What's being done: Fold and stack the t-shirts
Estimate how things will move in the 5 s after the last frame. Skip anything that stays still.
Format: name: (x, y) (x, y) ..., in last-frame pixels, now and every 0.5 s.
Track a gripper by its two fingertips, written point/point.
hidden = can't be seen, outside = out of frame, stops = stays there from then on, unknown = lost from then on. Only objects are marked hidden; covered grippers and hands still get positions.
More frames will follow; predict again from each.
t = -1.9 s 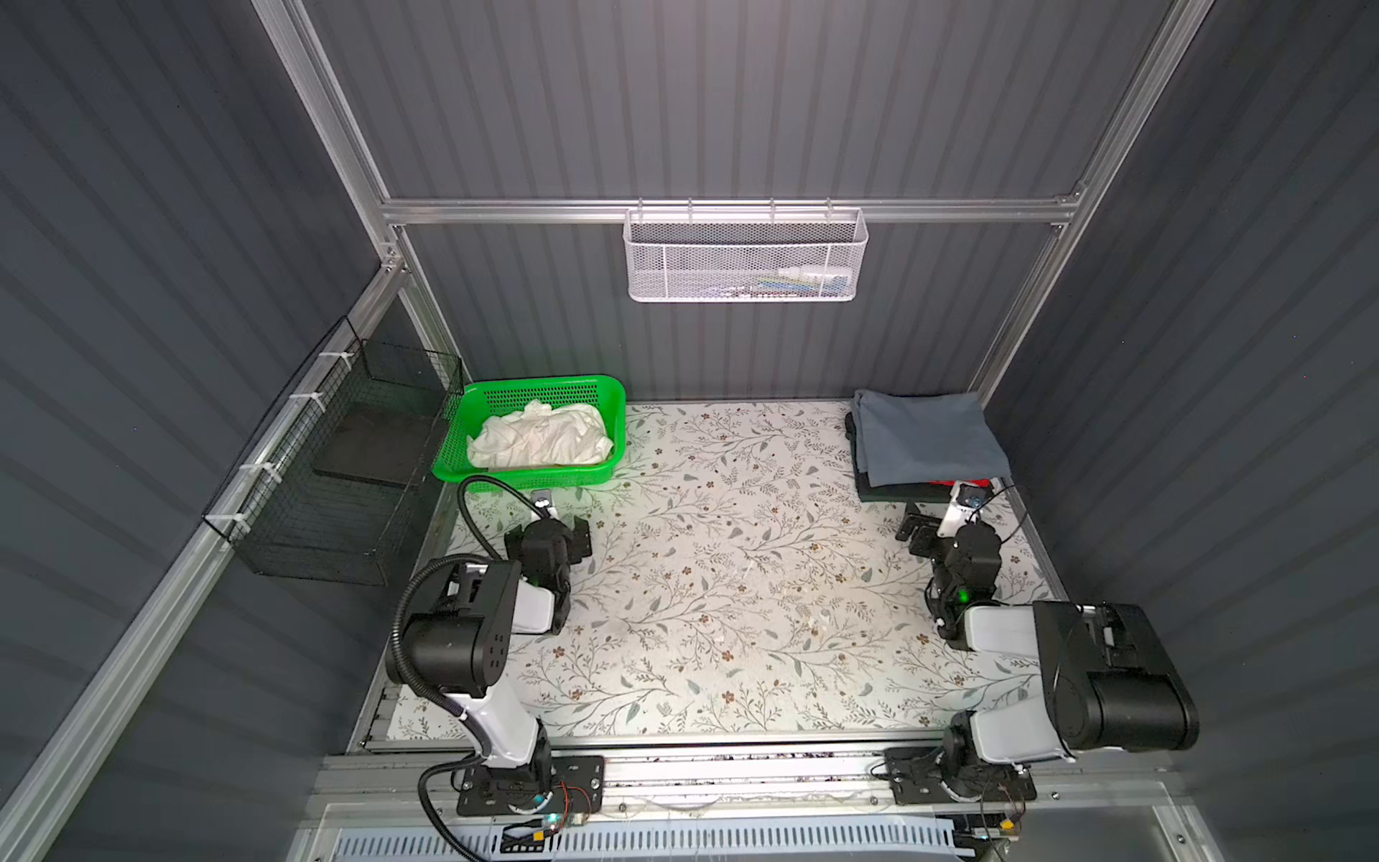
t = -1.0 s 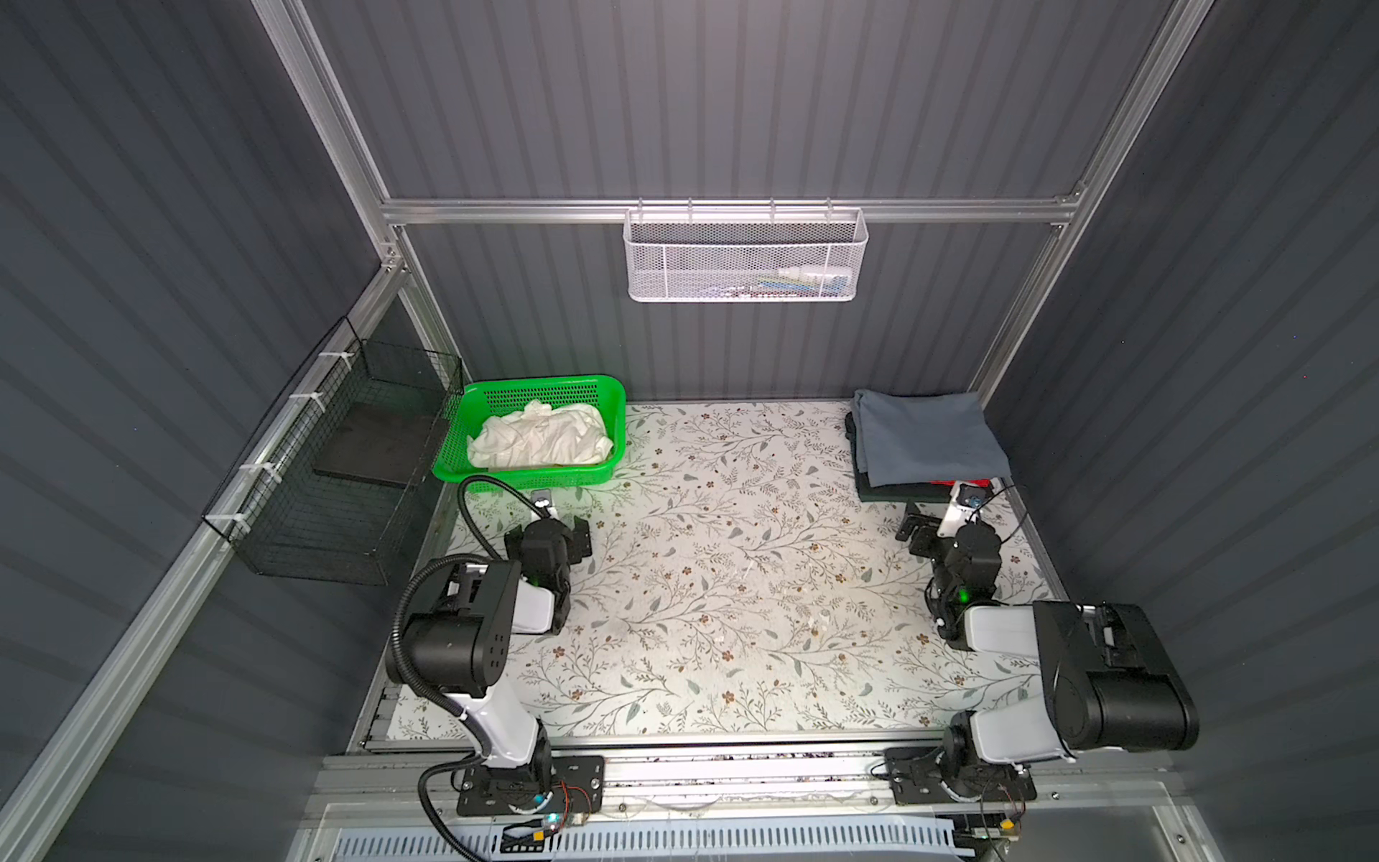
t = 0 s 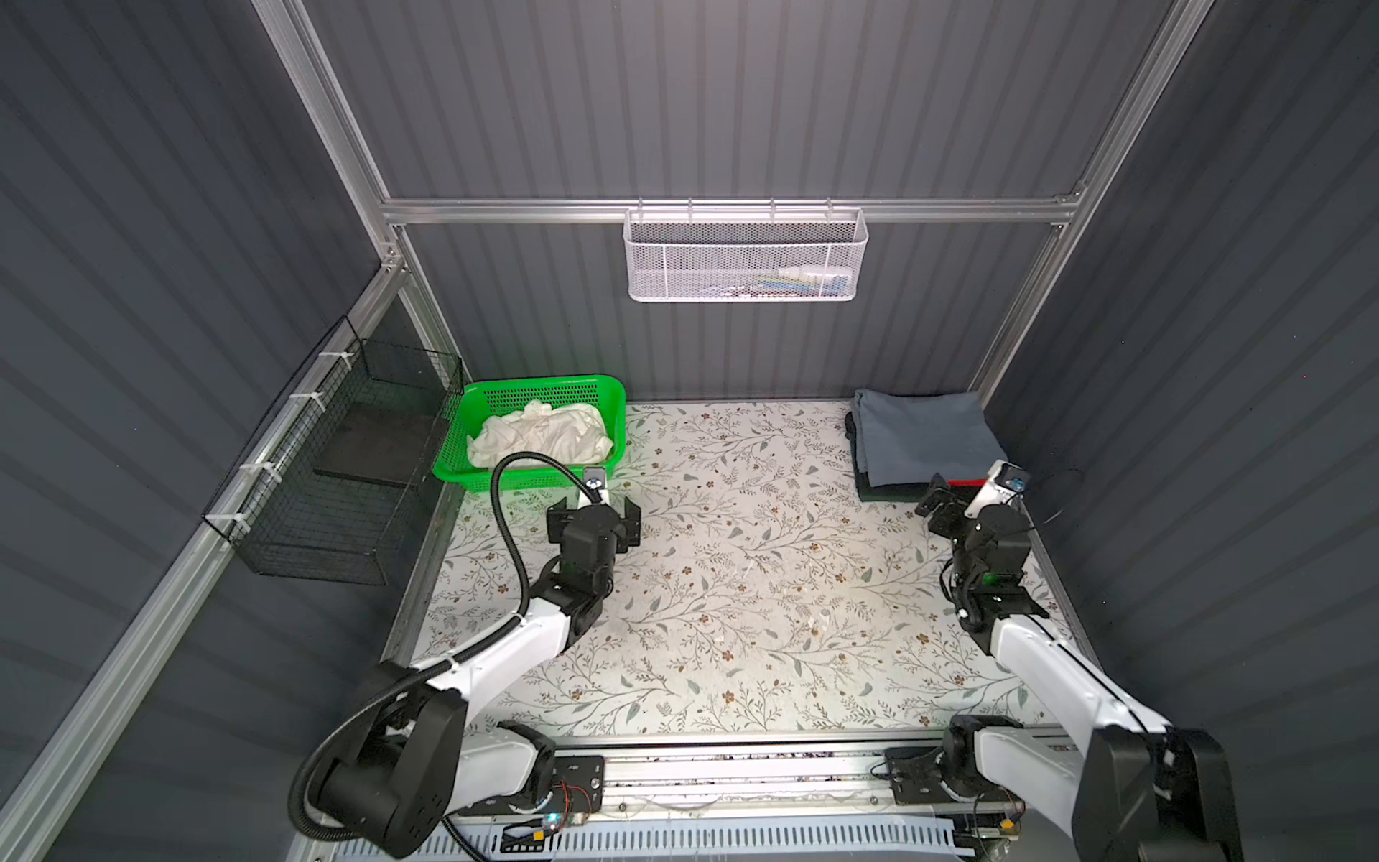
white t-shirt with black print: (541, 437) (541, 437) (541, 437) (541, 437) (552, 435) (681, 425) (683, 484) (683, 496) (683, 496) (720, 508) (757, 521)
robot's left gripper: (563, 502)/(618, 501) (565, 424)/(619, 416) (540, 427)/(586, 415) (568, 457)/(580, 455) (543, 380)/(544, 380) (691, 310)/(692, 310) (722, 391)/(775, 400) (623, 439)/(684, 434) (557, 482)/(616, 467) (564, 495)/(622, 482) (569, 492)/(626, 481)
robot's right gripper: (935, 477)/(988, 497) (923, 509)/(969, 533) (932, 530)/(976, 560) (921, 546)/(967, 578) (906, 544)/(950, 574) (903, 537)/(945, 567) (895, 541)/(935, 572) (808, 552)/(850, 572) (777, 554)/(787, 557) (832, 513)/(832, 513) (925, 511)/(925, 511)

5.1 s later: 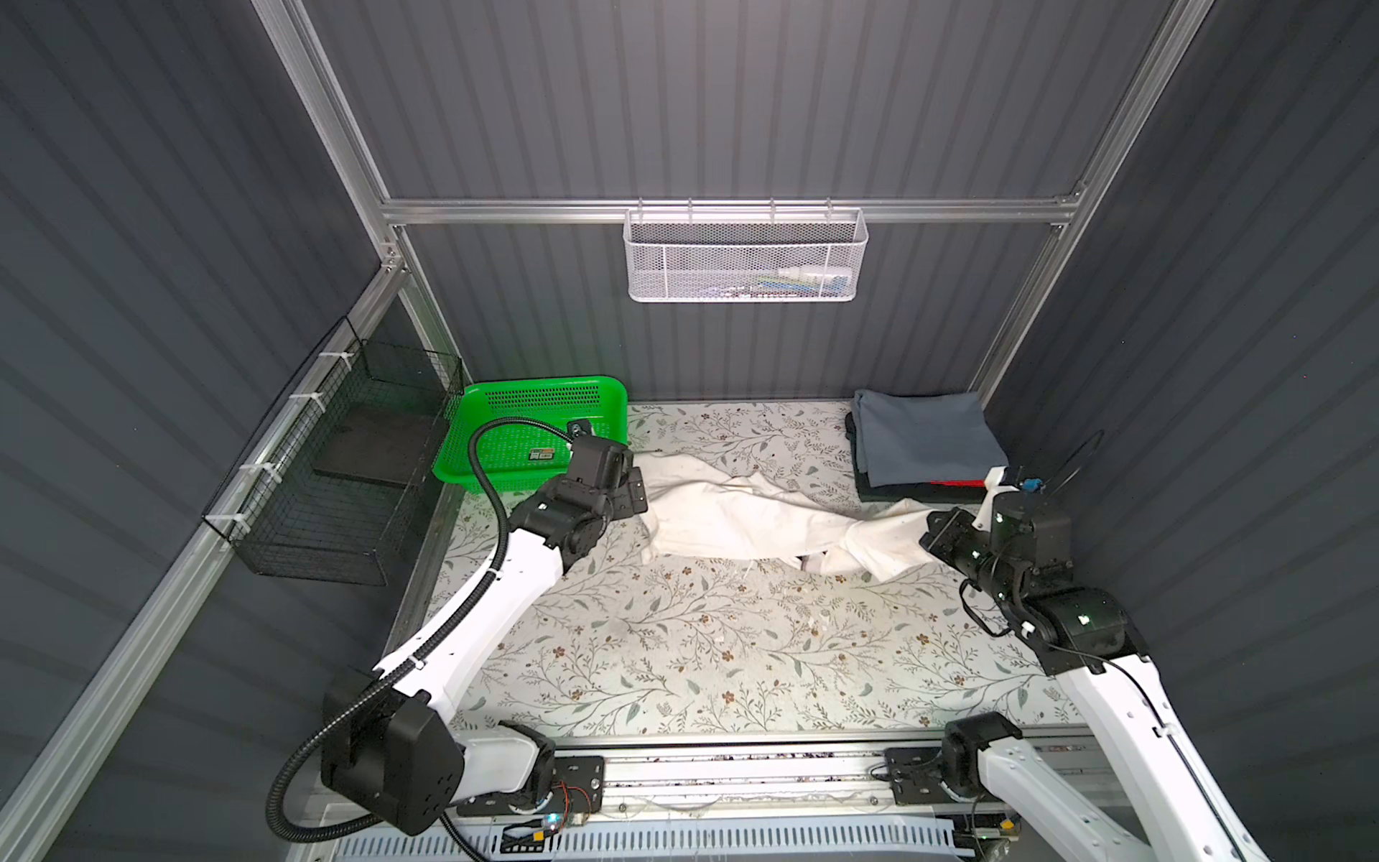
white t-shirt with black print: (765, 524) (767, 527) (767, 528) (763, 528) (762, 515) (766, 496) (769, 478) (766, 529) (772, 549) stops
robot's left gripper: (572, 492)/(629, 482) (599, 548)/(651, 540) (631, 557)/(665, 552) (658, 549)/(659, 549) (679, 425)/(679, 425) (634, 364)/(634, 364) (569, 360)/(569, 359) (547, 317)/(547, 317) (632, 398)/(633, 397) (611, 408)/(656, 403) (605, 415)/(658, 406)
robot's right gripper: (930, 515)/(930, 515) (929, 538)/(929, 538) (923, 541)/(923, 541) (913, 544)/(913, 544) (902, 456)/(902, 456) (976, 362)/(976, 362) (1058, 391)/(1058, 391) (1058, 349)/(1058, 349) (923, 393)/(923, 393) (880, 367)/(919, 390) (895, 466)/(939, 493)

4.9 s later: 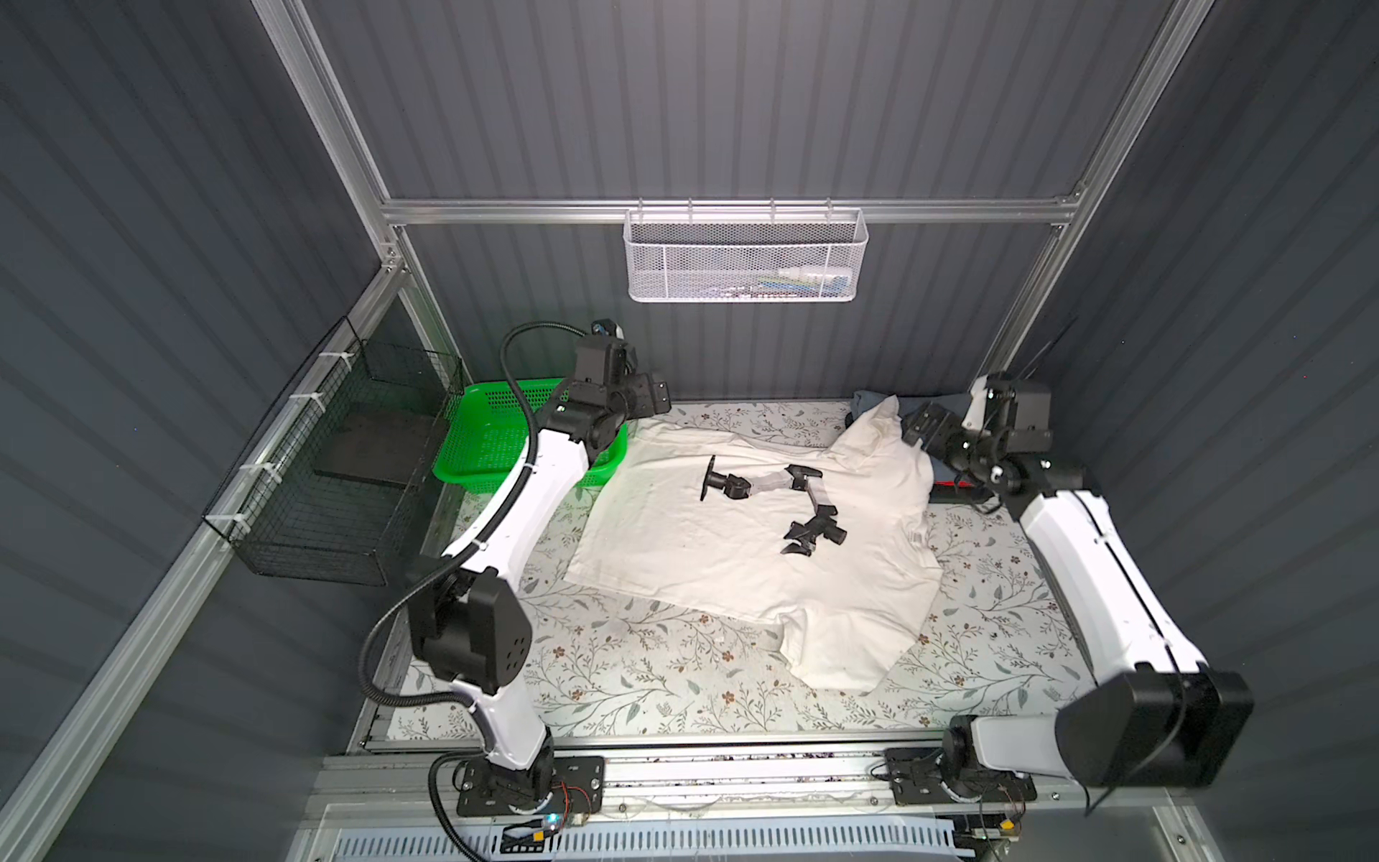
white t-shirt with black print: (776, 539) (776, 539) (776, 539) (776, 539) (770, 556) (762, 582) stops
robot's left gripper: (607, 390)/(659, 382) (582, 520)/(634, 508) (586, 565)/(631, 550) (596, 566)/(615, 560) (591, 600)/(591, 600) (563, 638)/(568, 634) (555, 585)/(590, 564) (594, 498)/(627, 486) (605, 455)/(638, 445) (616, 438)/(641, 434) (613, 455)/(620, 455)
robot's right gripper: (904, 416)/(948, 443) (885, 585)/(927, 616) (873, 632)/(906, 655) (888, 642)/(891, 644) (900, 642)/(900, 642) (904, 663)/(904, 663) (879, 583)/(919, 607) (838, 509)/(872, 528) (854, 515)/(884, 536) (853, 528)/(881, 549) (852, 527)/(878, 548)

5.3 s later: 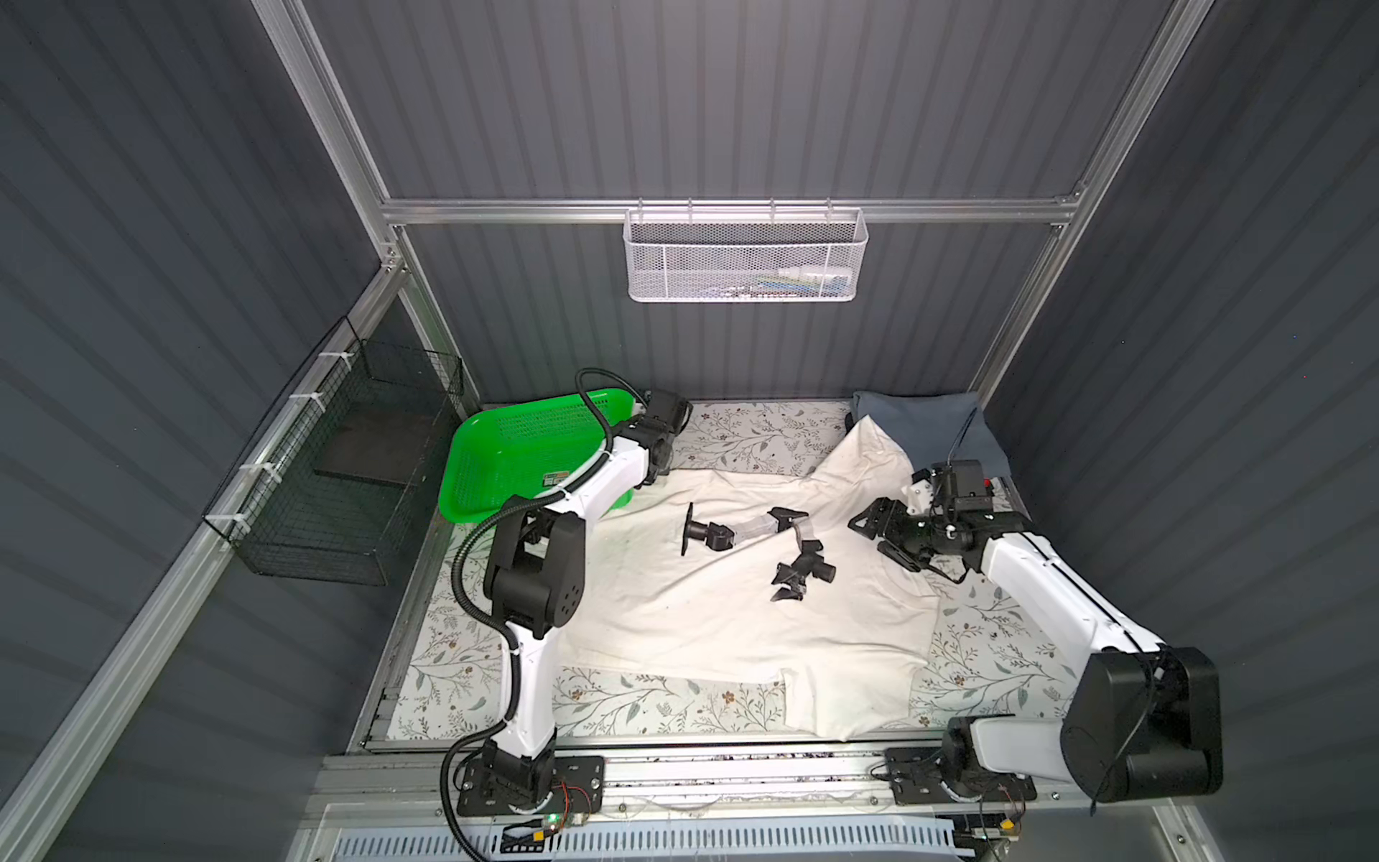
green plastic basket: (541, 455) (582, 461) (546, 490) (537, 496) (542, 484) (548, 470) (550, 460) (529, 464) (505, 468) stops
robot's left gripper: (627, 455)/(634, 456) (657, 485)/(662, 488) (604, 519)/(623, 530) (600, 477)/(653, 470) (581, 472)/(621, 444) (602, 471)/(628, 456) (625, 486)/(639, 482) (585, 493)/(595, 492) (560, 488)/(573, 487) (540, 480)/(589, 479) (599, 461)/(652, 458)
robot's right gripper: (851, 524)/(876, 545) (850, 528)/(875, 548) (848, 524)/(874, 545) (852, 521)/(878, 542) (849, 525)/(883, 551) (850, 528)/(884, 554) (851, 529)/(885, 556) (851, 530)/(884, 557) (853, 533)/(886, 561) (852, 522)/(884, 553) (854, 461)/(875, 479)

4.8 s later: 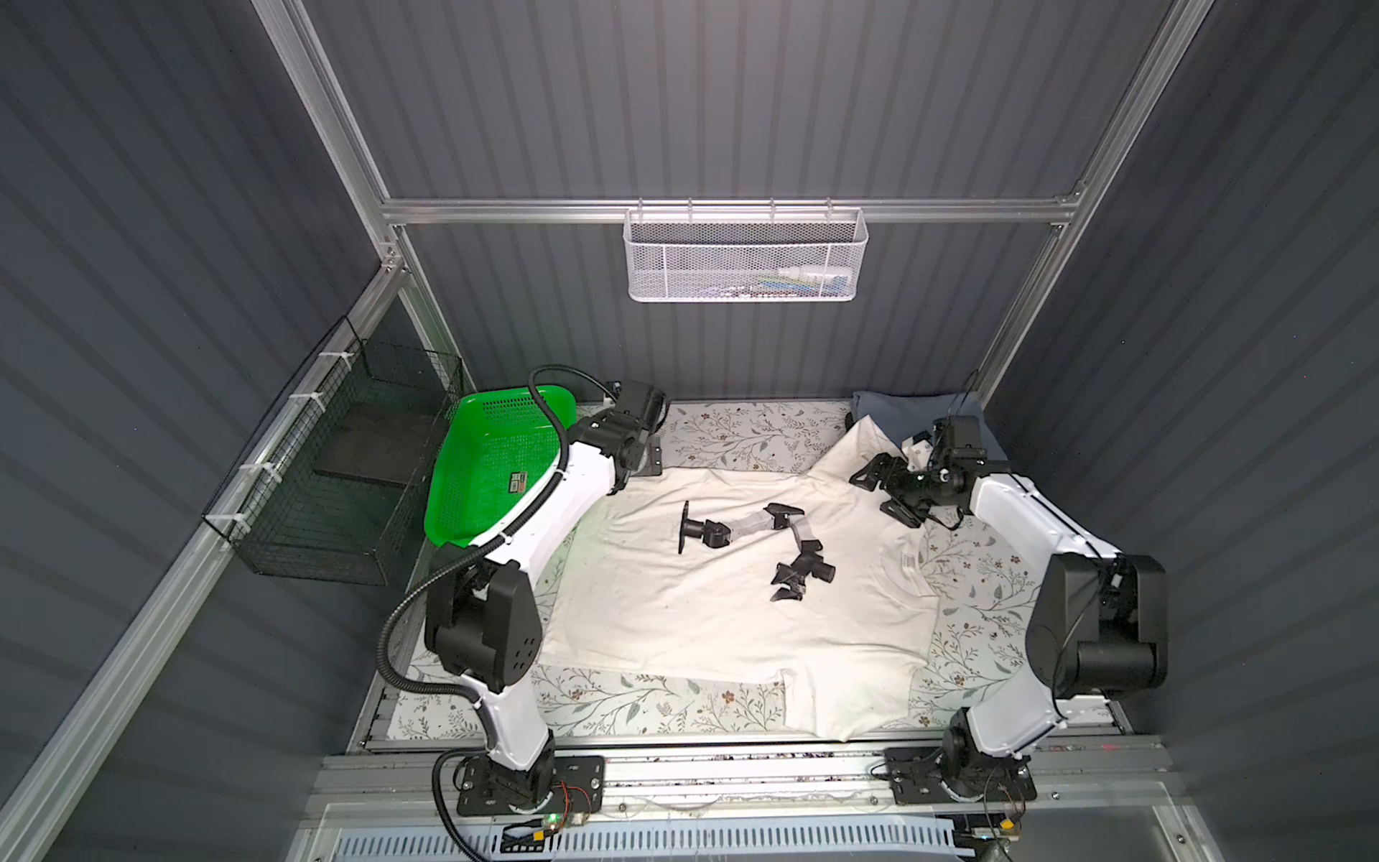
robot's left gripper: (580, 457)/(633, 455) (618, 455)/(668, 452) (609, 455)/(655, 445) (601, 467)/(645, 456) (603, 473)/(642, 461) (607, 487)/(638, 476) (611, 481)/(631, 474) (618, 479)/(619, 479) (609, 471)/(610, 471) stops
robot's right gripper: (851, 482)/(879, 507) (854, 439)/(874, 454) (859, 436)/(880, 449) (860, 441)/(863, 443) (861, 449)/(861, 449) (869, 438)/(869, 438) (866, 447)/(866, 447) (867, 447)/(867, 447) (881, 438)/(881, 438) (890, 451)/(890, 451) (902, 465)/(902, 465)

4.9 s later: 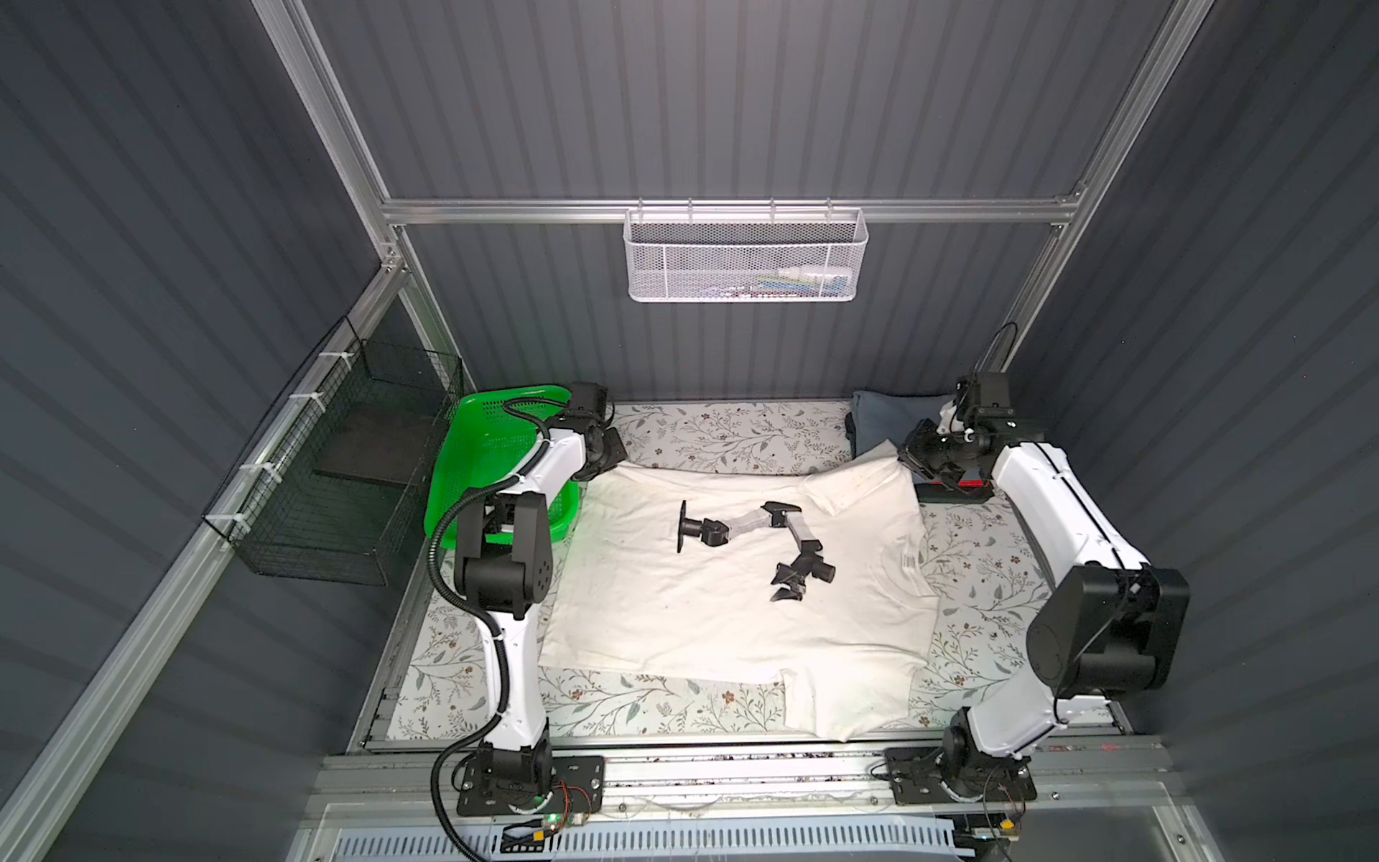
robot's left gripper: (605, 461)/(605, 461) (605, 465)/(605, 465) (603, 482)/(604, 482) (597, 508)/(597, 508) (594, 521)/(595, 521) (583, 527)/(606, 517) (593, 534)/(620, 517) (600, 532)/(640, 510) (593, 559)/(639, 539) (583, 569)/(630, 551) (573, 568)/(624, 551)
robot's right gripper: (899, 458)/(899, 458) (905, 497)/(905, 497) (917, 518)/(917, 518) (918, 551)/(918, 551) (913, 592)/(913, 592) (907, 583)/(923, 597) (918, 533)/(940, 554) (902, 512)/(916, 526) (908, 522)/(911, 524) (921, 515)/(921, 515) (912, 504)/(951, 536)

